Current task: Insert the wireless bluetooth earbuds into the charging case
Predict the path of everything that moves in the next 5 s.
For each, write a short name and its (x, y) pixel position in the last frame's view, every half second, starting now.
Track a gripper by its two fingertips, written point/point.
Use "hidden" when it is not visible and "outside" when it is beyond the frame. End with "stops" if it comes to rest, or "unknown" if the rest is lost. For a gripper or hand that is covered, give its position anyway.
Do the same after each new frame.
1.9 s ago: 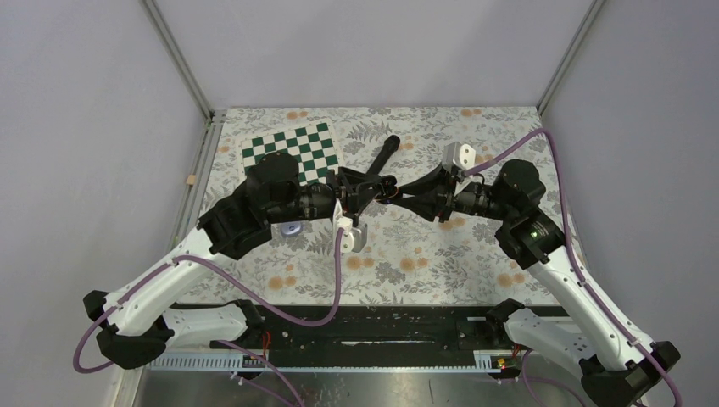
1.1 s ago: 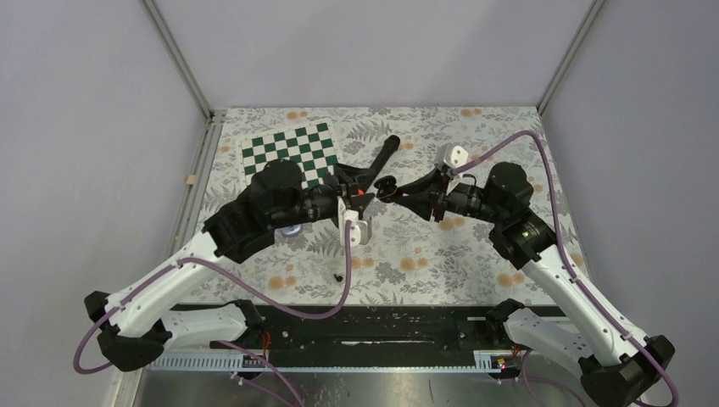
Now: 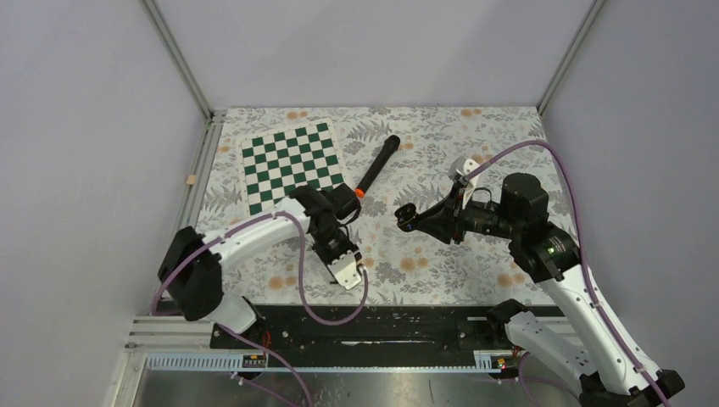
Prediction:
black charging case: (406, 217) (414, 207) (416, 206) (416, 206) (416, 206) (410, 197) (402, 187) (394, 178) (397, 172) (397, 169) (397, 165)
robot's left gripper: (345, 258)/(337, 264) (341, 270)/(330, 273) (346, 274)/(336, 276) (343, 279)/(334, 280) (341, 280)/(334, 281) (340, 280)/(336, 281) (359, 229)/(356, 233) (374, 151)/(377, 156) (383, 161)/(386, 166) (390, 160)/(393, 165) (391, 157)/(394, 162)
robot's right gripper: (415, 223)/(418, 217) (422, 215)/(426, 209) (423, 213)/(427, 207) (423, 213)/(427, 207) (423, 212)/(427, 206) (423, 212)/(427, 206) (413, 204)/(417, 199) (401, 185)/(405, 180) (403, 181)/(408, 174) (402, 181)/(406, 173) (401, 176)/(406, 169)

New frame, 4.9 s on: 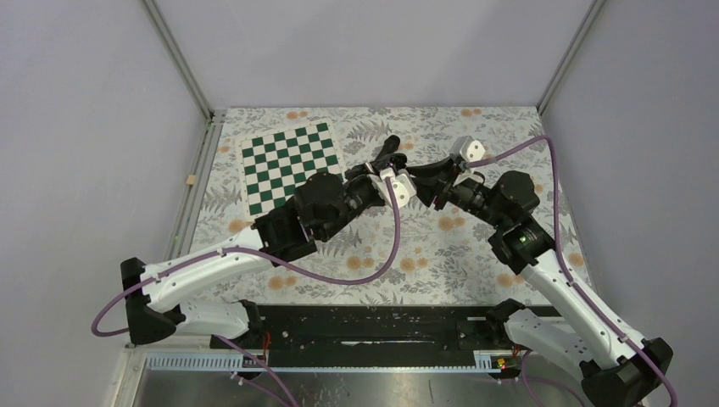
black charging case: (397, 165) (398, 162) (398, 160) (399, 156) stops
robot's left gripper: (391, 157)/(394, 162) (395, 153)/(398, 158) (395, 153)/(397, 158) (393, 147)/(396, 152) (392, 142)/(396, 147) (396, 143)/(399, 148) (397, 143)/(400, 148) (400, 145)/(402, 150) (400, 146)/(402, 152) (397, 148)/(403, 162) (389, 138)/(403, 174)

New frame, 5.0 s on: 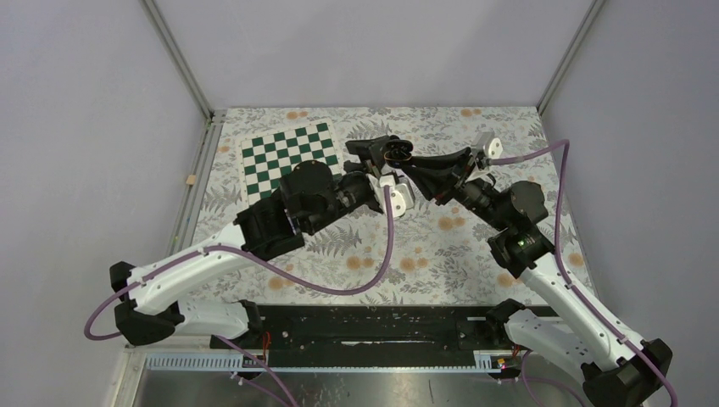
black charging case: (398, 152) (396, 162) (394, 165) (393, 168) (393, 168) (392, 168) (392, 169) (390, 175) (386, 190) stops
small black earbud: (395, 155) (394, 166) (392, 168) (391, 171) hidden hidden hidden (389, 175) hidden hidden hidden
robot's left gripper: (390, 138)/(404, 174) (365, 132)/(375, 152) (381, 164)/(387, 180) (383, 164)/(388, 175) (383, 164)/(388, 175) (387, 166)/(390, 173) (387, 170)/(388, 175) (376, 172)/(376, 178) (379, 193)/(377, 199) stops
robot's right gripper: (404, 165)/(409, 158) (402, 175)/(407, 167) (400, 177)/(405, 168) (399, 178)/(403, 170) (398, 179)/(403, 170) (398, 180)/(403, 171) (398, 181)/(402, 173) (398, 185)/(402, 176) (392, 202)/(395, 192) stops

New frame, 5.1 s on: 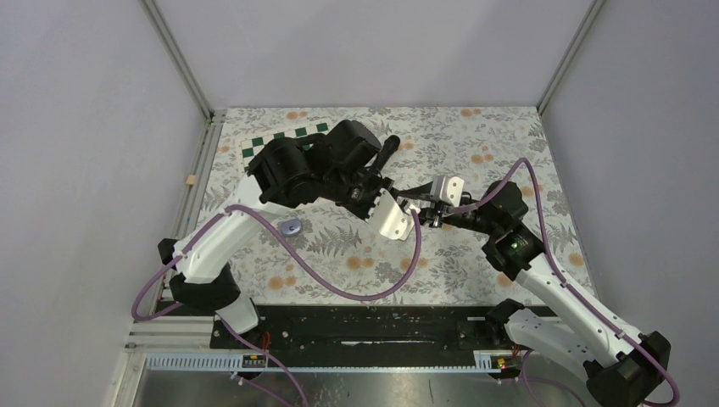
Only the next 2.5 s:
black charging case: (385, 189) hidden hidden hidden (381, 207) (384, 235)
robot's left gripper: (380, 193)/(378, 198) (384, 193)/(382, 198) (388, 156)/(375, 195) (348, 131)/(365, 168) (295, 167)/(324, 173) (292, 188)/(319, 188)
robot's right gripper: (389, 203)/(391, 194) (388, 202)/(390, 193) (389, 196)/(392, 188) (384, 190)/(387, 182) (385, 214)/(389, 214) (386, 230)/(396, 232)

